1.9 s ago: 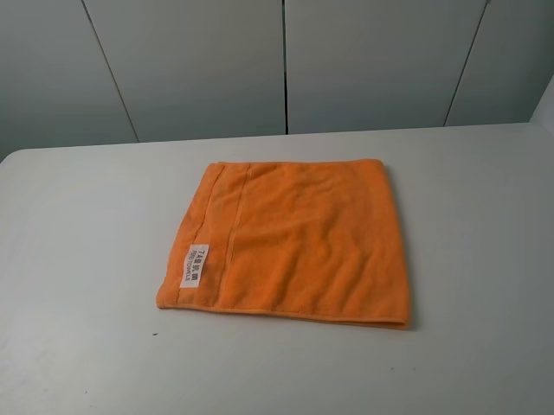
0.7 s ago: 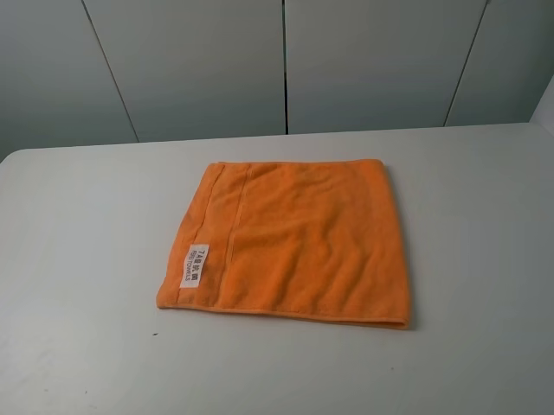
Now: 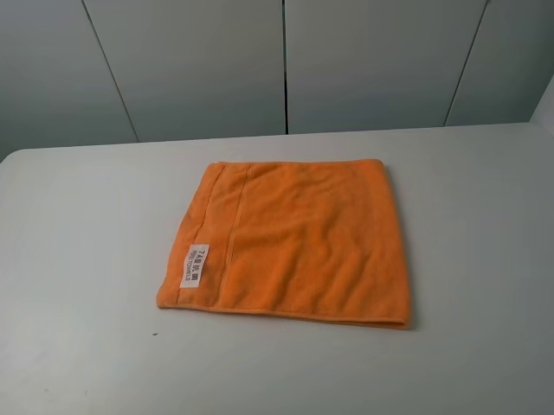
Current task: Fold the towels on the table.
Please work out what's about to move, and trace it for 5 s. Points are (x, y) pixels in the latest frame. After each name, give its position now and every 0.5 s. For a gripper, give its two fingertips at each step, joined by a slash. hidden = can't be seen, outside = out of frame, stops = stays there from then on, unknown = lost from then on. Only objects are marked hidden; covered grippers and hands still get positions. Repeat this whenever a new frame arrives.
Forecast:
left gripper: outside (74, 202)/(35, 163) (115, 225)/(95, 181) (156, 247)/(154, 199) (170, 268)/(175, 218) (168, 288)/(175, 236) (166, 309)/(174, 255) (172, 313)/(179, 259) (176, 312)/(182, 259) (176, 314)/(183, 261) (180, 314)/(185, 262)
right gripper: outside outside outside (391, 329)/(392, 298) (390, 334)/(390, 295) (388, 341)/(386, 290) (386, 347)/(382, 284) (384, 343)/(380, 281) (393, 353)/(386, 290) (393, 355)/(383, 292) (392, 356)/(381, 293)

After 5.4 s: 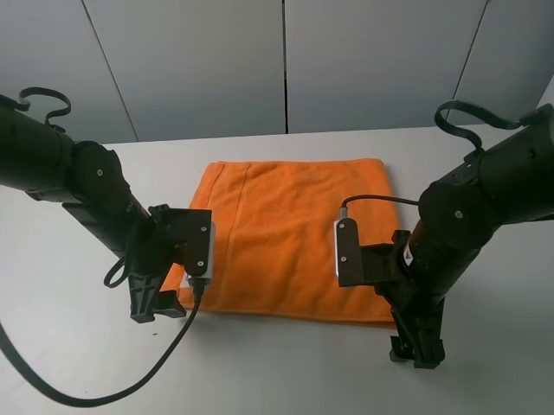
orange towel: (290, 242) (290, 242) (290, 242) (290, 242) (290, 240) (289, 237) (289, 231) (288, 224) (287, 212) (288, 199) (280, 192)
left gripper: (185, 314)/(186, 264) (192, 311)/(188, 263) (194, 311)/(190, 263) (195, 311)/(191, 263) (194, 305)/(191, 266) (192, 294)/(190, 274) (188, 282)/(188, 273) (183, 269)/(183, 259) (173, 239)/(173, 230) (178, 197)/(177, 188) (171, 183)/(169, 175)
right gripper: (392, 357)/(381, 293) (389, 357)/(379, 293) (388, 357)/(379, 293) (386, 355)/(377, 291) (371, 334)/(366, 284) (364, 311)/(361, 285) (361, 292)/(360, 282) (364, 281)/(364, 270) (372, 256)/(372, 244) (372, 178)/(370, 169) (356, 167)/(353, 159)

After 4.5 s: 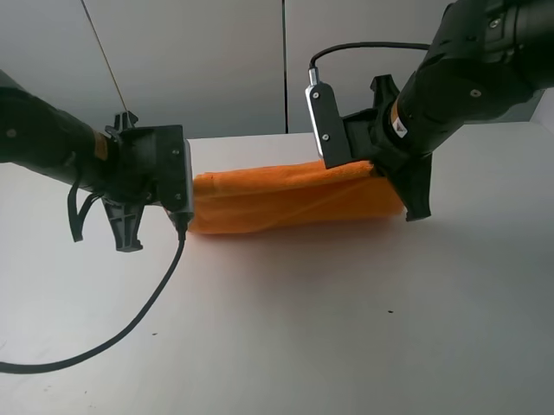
orange towel: (288, 198) (280, 192) (283, 181) (290, 187) (291, 188) (290, 188) stops
left gripper: (178, 195)/(177, 187) (171, 183)/(169, 174) (186, 164)/(184, 157) (201, 170)/(198, 163) (205, 175)/(202, 169) (203, 178)/(200, 170) (205, 191)/(190, 151) (204, 173)/(181, 137) (200, 186)/(171, 164) (197, 199)/(162, 191) (194, 208)/(154, 212)
right gripper: (372, 175)/(370, 166) (356, 166)/(353, 159) (361, 153)/(359, 146) (363, 163)/(362, 157) (361, 165)/(359, 158) (358, 167)/(356, 158) (368, 182)/(363, 144) (365, 159)/(358, 144) (357, 162)/(371, 154) (350, 165)/(383, 164) (346, 168)/(395, 174)

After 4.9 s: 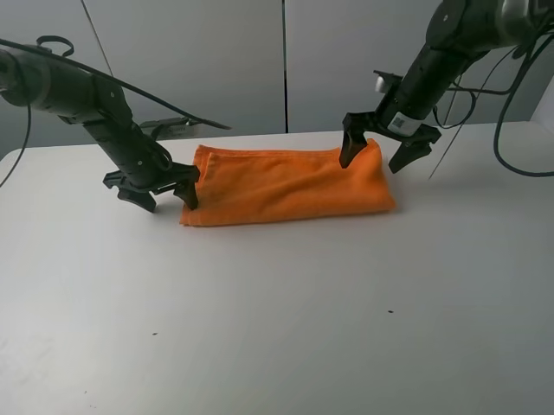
orange towel: (287, 185) (287, 185) (287, 185) (286, 186) (285, 186) (280, 189) (278, 188) (274, 188) (259, 187) (241, 186) (235, 187)
right gripper: (344, 167)/(393, 172) (355, 174)/(403, 182) (350, 175)/(395, 187) (331, 176)/(383, 185) (322, 179)/(374, 182) (339, 190)/(361, 188) (341, 184)/(353, 180) (332, 177)/(343, 175) (295, 170)/(306, 170) (251, 164)/(263, 164) (234, 165)/(247, 167)

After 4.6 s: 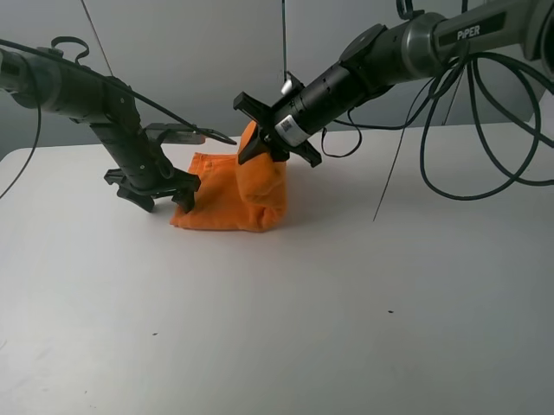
left gripper: (189, 212)/(152, 212) (188, 209)/(149, 207) (187, 207)/(147, 203) (174, 181)/(132, 176) (146, 111)/(95, 108) (134, 85)/(81, 83) (111, 62)/(54, 63) (91, 51)/(30, 54) outside outside outside
right gripper: (240, 163)/(252, 164) (232, 166)/(245, 168) (224, 169)/(237, 173) (218, 171)/(232, 176) (200, 162)/(232, 180) (173, 166)/(212, 190) (183, 142)/(228, 164) (319, 84)/(369, 91) (544, 54)/(552, 54) outside outside

